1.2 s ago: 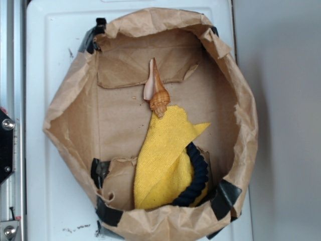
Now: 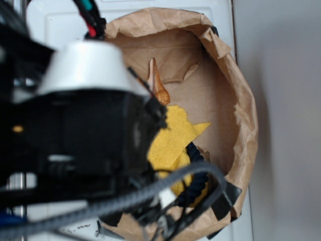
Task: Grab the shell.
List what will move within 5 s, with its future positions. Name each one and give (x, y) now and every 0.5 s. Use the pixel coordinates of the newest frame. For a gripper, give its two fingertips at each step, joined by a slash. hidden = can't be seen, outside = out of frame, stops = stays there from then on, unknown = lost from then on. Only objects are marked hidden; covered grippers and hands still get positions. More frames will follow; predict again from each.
orange spiral seashell: (157, 90) hidden hidden hidden hidden hidden hidden hidden (161, 83) hidden hidden
black robot gripper: (143, 173)/(90, 118) (167, 141)/(123, 95) (168, 128)/(126, 84) (179, 120)/(137, 78) (184, 116)/(143, 77) (185, 118)/(145, 79) (185, 111)/(147, 74) (182, 102)/(146, 70) (176, 92)/(148, 72) (174, 89)/(153, 77) (173, 95)/(152, 84)

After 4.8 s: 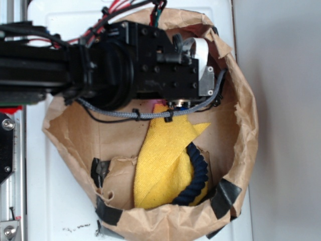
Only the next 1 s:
orange spiral seashell: hidden (159, 101) (147, 94)
black robot gripper: (175, 89)/(154, 78) (172, 104)/(149, 92) (160, 102)/(134, 89)

